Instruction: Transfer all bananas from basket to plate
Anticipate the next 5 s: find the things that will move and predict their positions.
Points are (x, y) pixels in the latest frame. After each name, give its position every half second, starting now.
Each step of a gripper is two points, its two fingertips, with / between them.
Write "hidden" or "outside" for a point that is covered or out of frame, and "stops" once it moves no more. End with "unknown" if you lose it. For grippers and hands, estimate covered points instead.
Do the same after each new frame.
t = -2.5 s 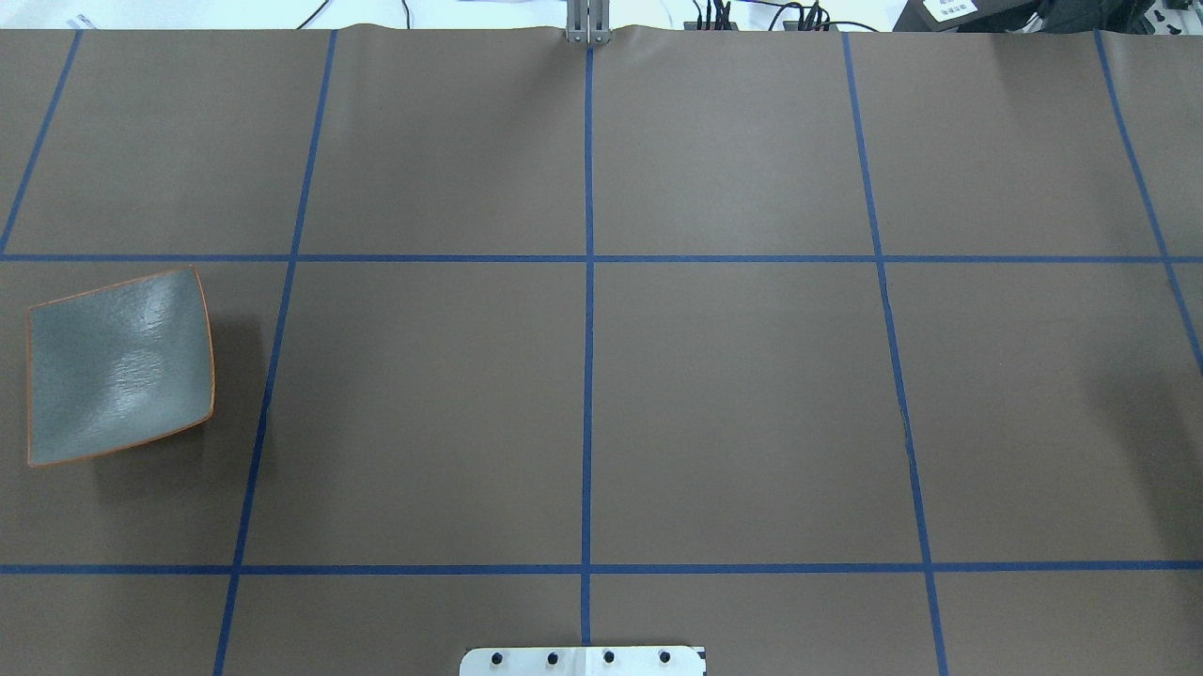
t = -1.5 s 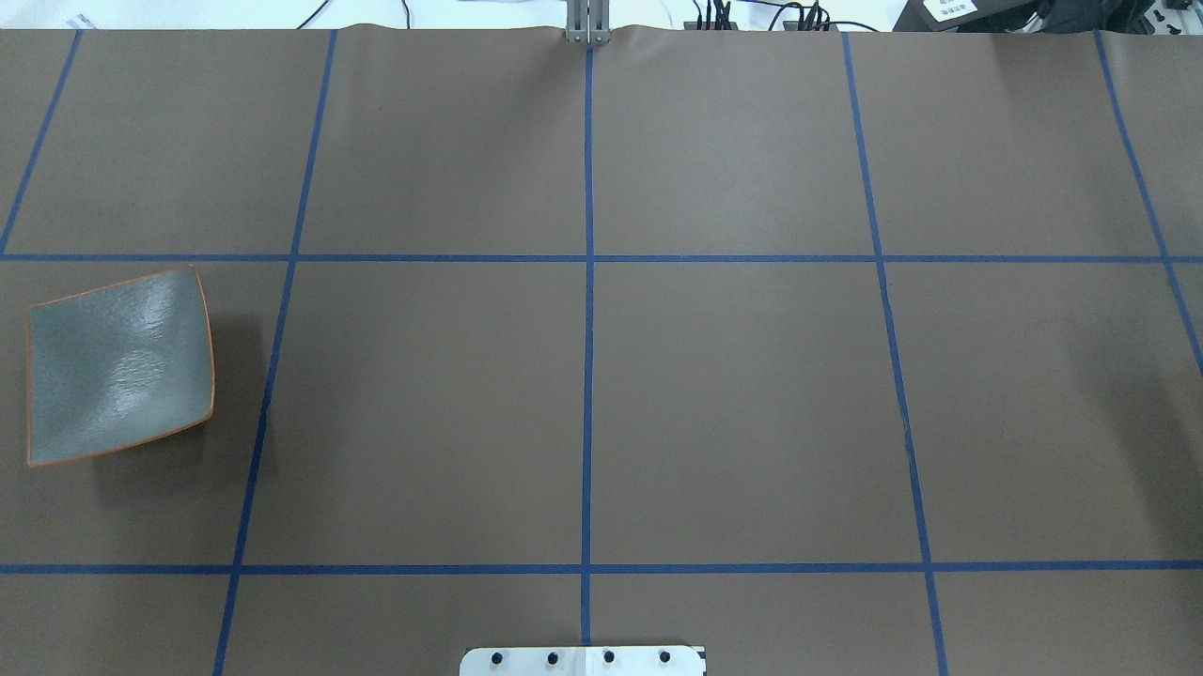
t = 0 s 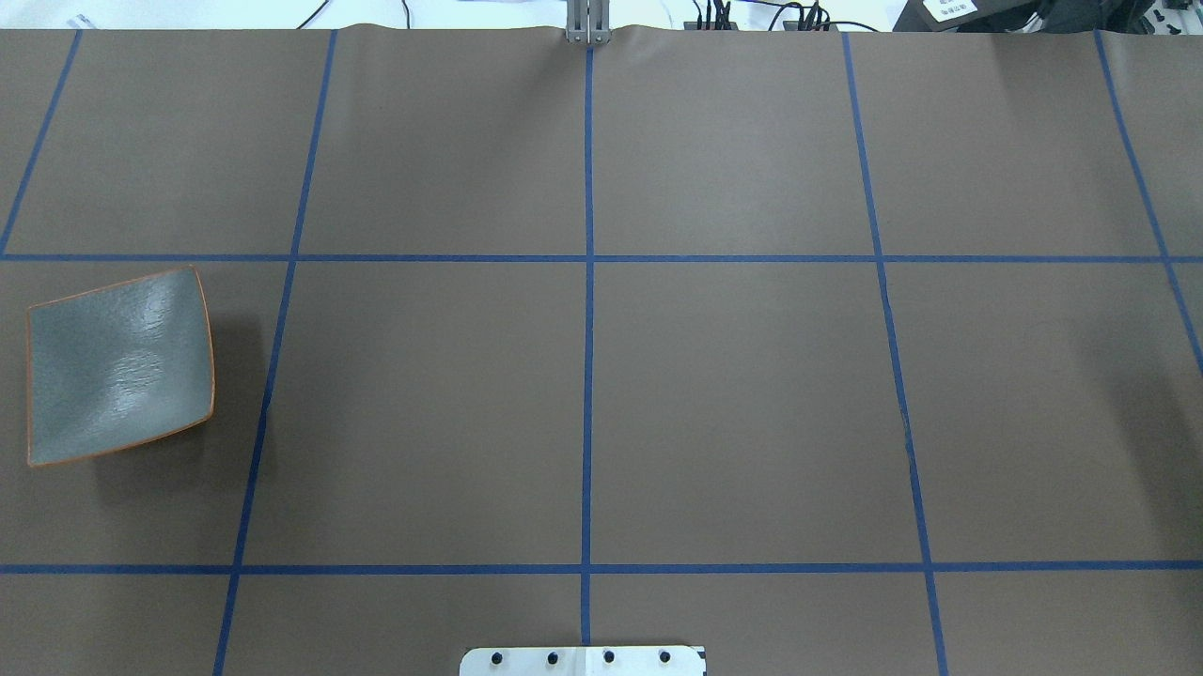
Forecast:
curved yellow banana: hidden hidden hidden hidden hidden (757, 199) (657, 223) (556, 247) (510, 261) (502, 268) (494, 275)
robot's left gripper: outside outside outside outside outside/(44, 147) (172, 167)/(234, 153) (312, 182)/(370, 162) (365, 183)/(419, 164) (409, 223)/(456, 204) (433, 264)/(468, 255) (445, 287)/(475, 285)
robot's right gripper: outside outside outside (1150, 202)/(1188, 200) (906, 182)/(940, 186) (759, 173)/(791, 183) (632, 195)/(664, 209) (540, 233)/(573, 245) (511, 240)/(540, 251) (504, 240)/(531, 250) (505, 255)/(531, 264)

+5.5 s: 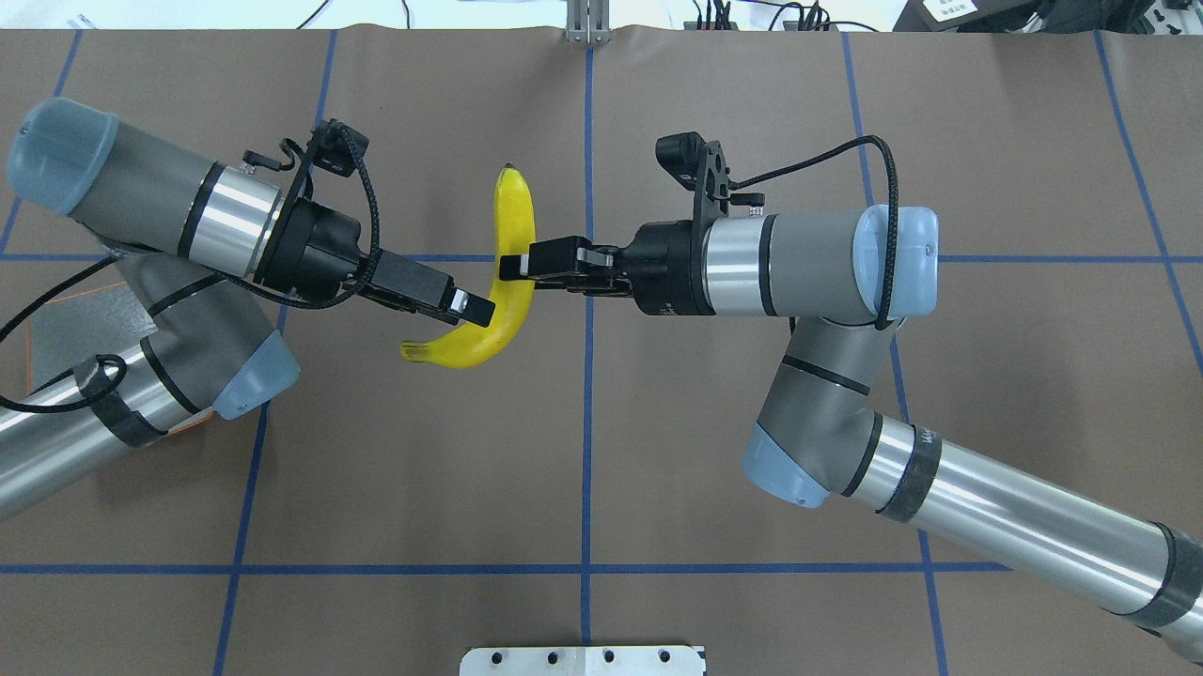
curved yellow banana: (487, 289) (482, 296) (476, 300) (480, 299) (460, 303) (303, 318) (143, 312) (107, 318) (92, 331) (75, 346) (77, 353)
robot's left gripper: (461, 313)/(488, 315) (470, 322)/(495, 325) (479, 329)/(503, 333) (495, 337)/(507, 339) (481, 338)/(494, 339) (313, 357)/(326, 348) (167, 343)/(183, 326) (128, 350)/(150, 336) (116, 370)/(141, 356) (95, 384)/(121, 370) (98, 388)/(125, 374)
robot's right gripper: (502, 270)/(527, 278) (497, 277)/(522, 285) (490, 281)/(516, 289) (497, 286)/(522, 292) (528, 282)/(573, 296) (678, 282)/(715, 296) (774, 232)/(818, 245) (798, 214)/(849, 226) (809, 211)/(860, 223) (818, 207)/(870, 219) (820, 207)/(872, 219)

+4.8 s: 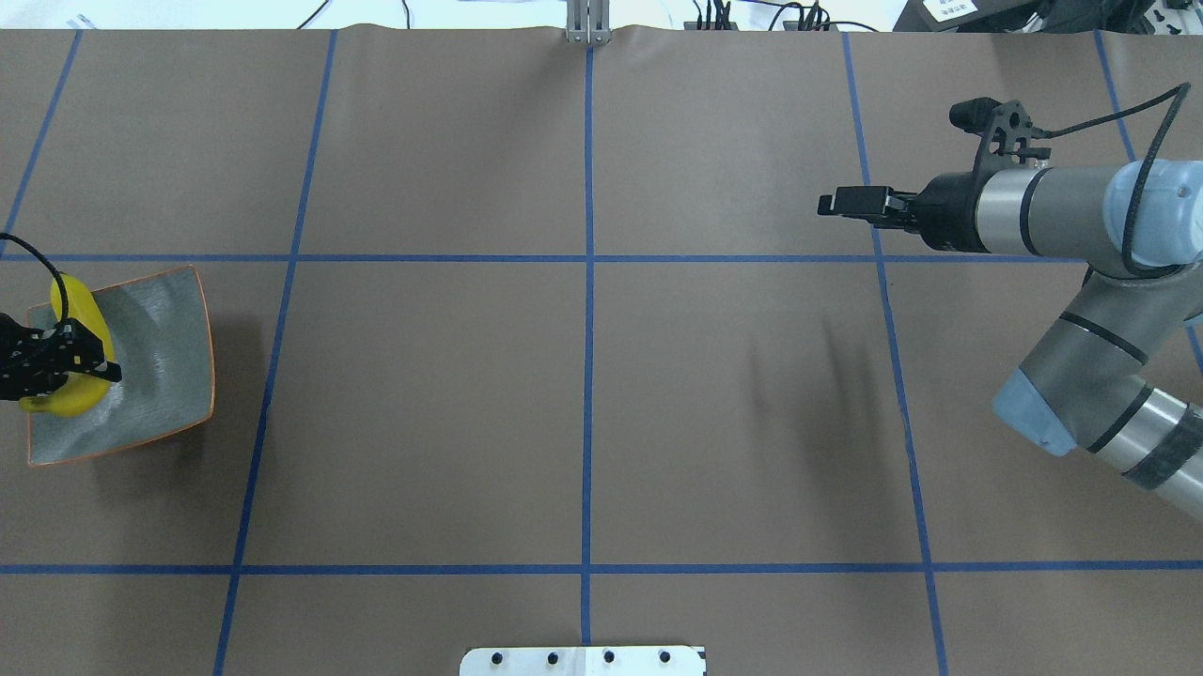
curved yellow banana: (73, 351) (84, 356) (95, 360) (109, 353) stops
robot's left gripper: (95, 387)/(122, 373) (102, 392)/(129, 378) (94, 395)/(142, 372) (59, 360)/(115, 328) outside/(25, 267) outside outside stops
robot's right gripper: (820, 207)/(871, 219) (821, 207)/(872, 219) (822, 207)/(873, 219) (836, 204)/(887, 217) (972, 200)/(1026, 207) (1108, 220)/(1166, 223) outside outside outside outside outside

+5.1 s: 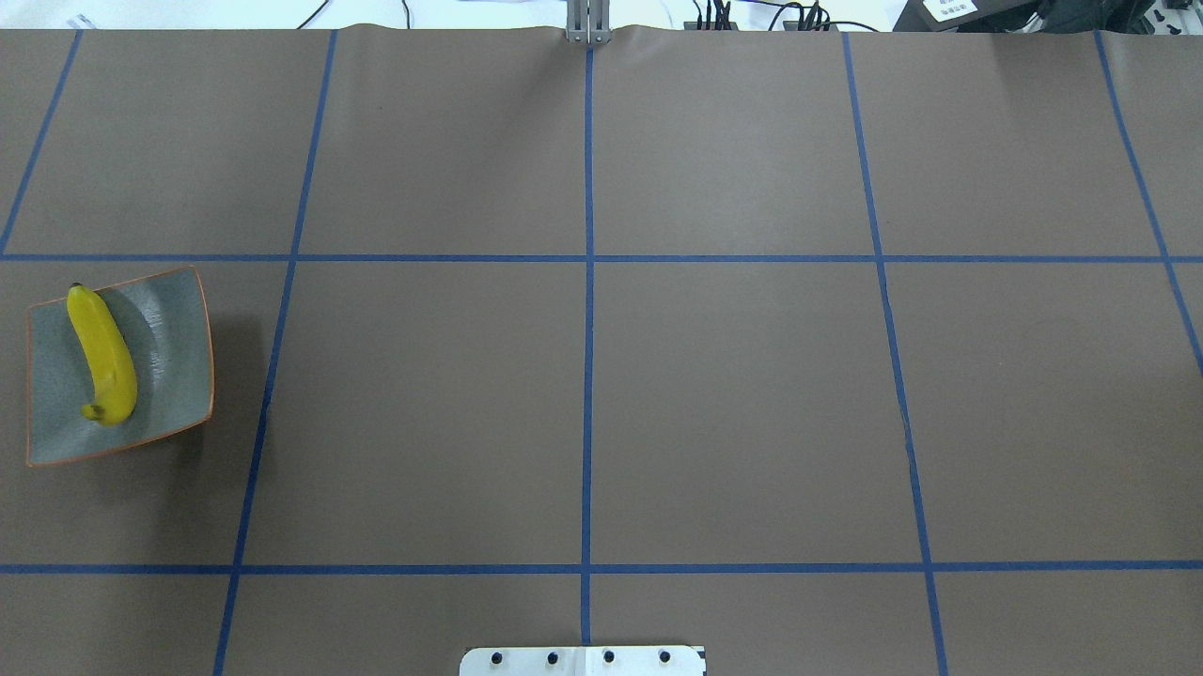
robot's left gripper: outside outside outside outside outside outside outside outside outside outside outside/(58, 153)

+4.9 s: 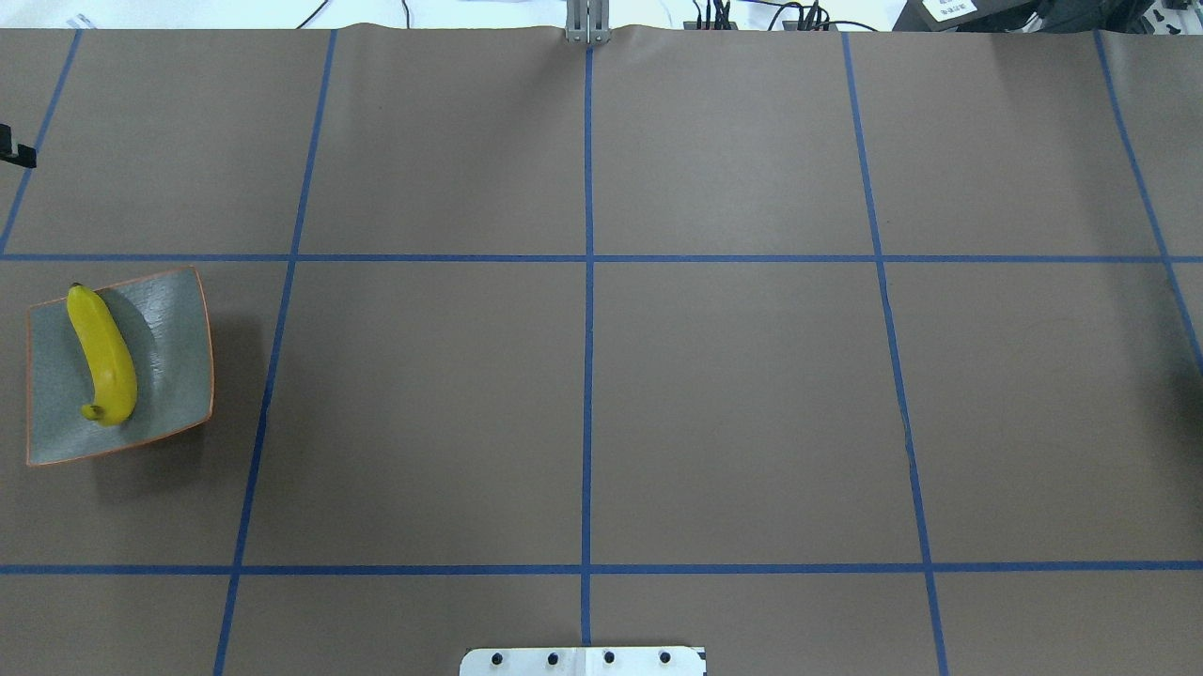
bright yellow banana: hidden (1090, 45) (915, 61) (744, 89) (643, 152) (577, 198) (541, 213) (517, 221) (509, 220) (508, 220) (500, 223)
robot's left gripper: outside/(40, 160) (91, 151)/(153, 137) (161, 156)/(222, 137) (226, 143)/(285, 118) (295, 138)/(350, 105) (389, 149)/(444, 107) (451, 184)/(504, 138) (480, 217)/(534, 175) (495, 228)/(544, 191) (519, 222)/(542, 205) (506, 227)/(527, 210)
robot's right gripper: outside (1089, 33)/(1117, 43) (871, 56)/(903, 67) (714, 102)/(741, 120) (621, 168)/(646, 185) (545, 226)/(572, 240) (505, 240)/(533, 253) (496, 244)/(522, 256) (487, 242)/(514, 254) (485, 241)/(513, 254) (544, 241)/(593, 267)

